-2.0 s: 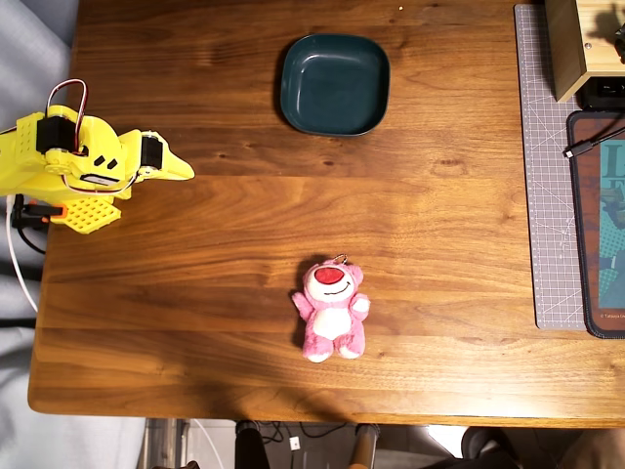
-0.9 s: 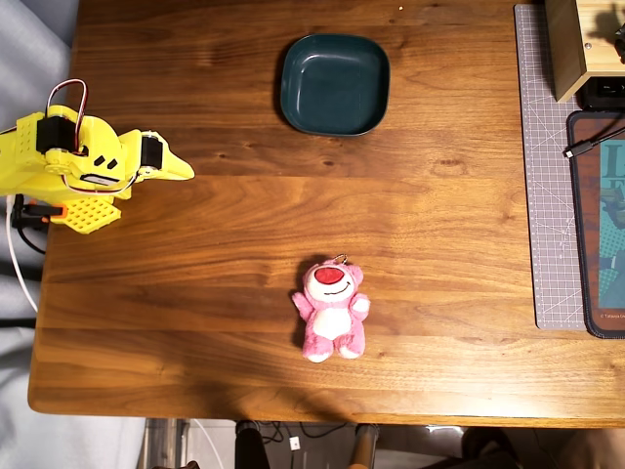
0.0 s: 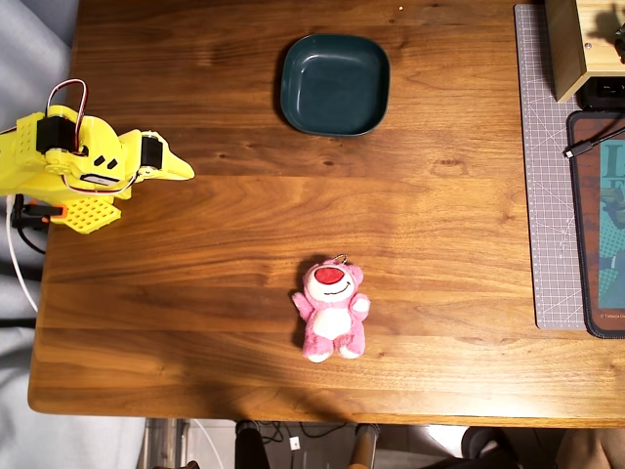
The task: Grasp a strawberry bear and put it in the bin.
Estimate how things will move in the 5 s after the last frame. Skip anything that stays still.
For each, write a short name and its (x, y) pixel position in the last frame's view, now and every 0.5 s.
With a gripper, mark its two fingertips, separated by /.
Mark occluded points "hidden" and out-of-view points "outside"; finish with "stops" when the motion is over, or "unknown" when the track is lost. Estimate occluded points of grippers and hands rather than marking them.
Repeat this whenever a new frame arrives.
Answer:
yellow robot gripper: (193, 176)/(189, 178) (193, 176)/(189, 178) (195, 178)/(190, 181) (208, 187)/(192, 191) (245, 193)/(206, 195) (316, 248)/(275, 242) (359, 277)/(309, 269) (358, 295)/(302, 283) (369, 287)/(307, 276) (378, 284)/(312, 273) (384, 283)/(317, 273)

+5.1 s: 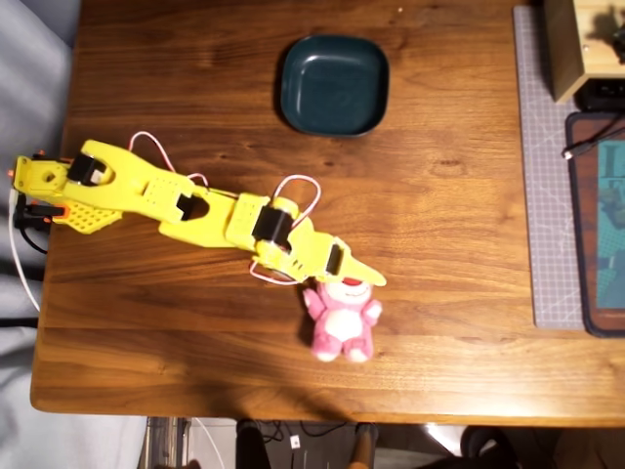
pink plush bear: (343, 310) (335, 312) (338, 319) (338, 319) (338, 319) (340, 319) (336, 318) (329, 314) (321, 311) (324, 310) (326, 306)
yellow robot gripper: (385, 282)/(318, 273) (392, 251)/(323, 248) (377, 306)/(311, 290) (377, 298)/(311, 284) (377, 297)/(311, 283) (373, 318)/(307, 299) (361, 320)/(302, 301) (343, 313)/(299, 299) (325, 306)/(297, 297) (328, 305)/(297, 295) (335, 307)/(299, 295)

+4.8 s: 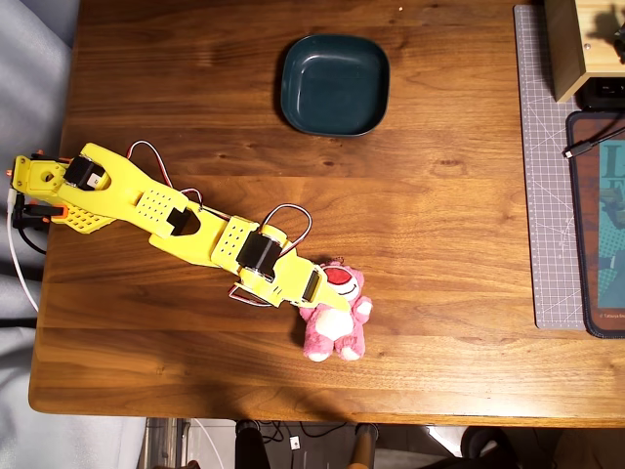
pink plush bear: (335, 311) (313, 300) (321, 276) (323, 275) (318, 267) (344, 166) (330, 79) (314, 44) (344, 83) (356, 99) (356, 99)
yellow robot gripper: (349, 310)/(301, 296) (314, 302)/(296, 294) (321, 271)/(307, 268) (347, 291)/(301, 280) (331, 282)/(299, 274) (353, 172)/(323, 180) (343, 73)/(317, 96) (328, 34)/(305, 59) (348, 38)/(318, 70) (277, 82)/(259, 100) (216, 137)/(209, 142)

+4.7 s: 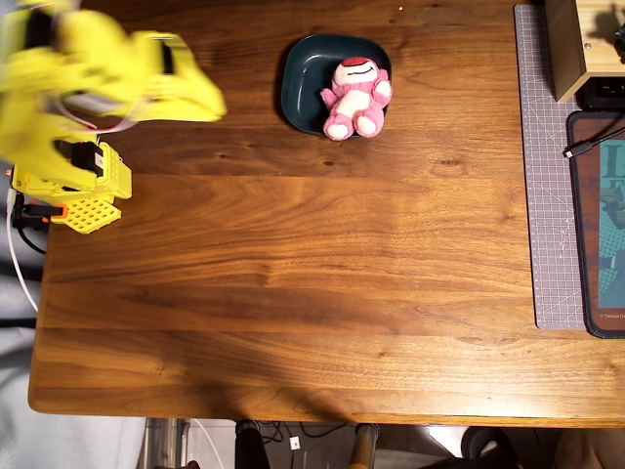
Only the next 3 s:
yellow robot gripper: (225, 111)/(217, 117) (211, 155)/(204, 159) (200, 182)/(194, 185) (193, 187)/(189, 189) stops

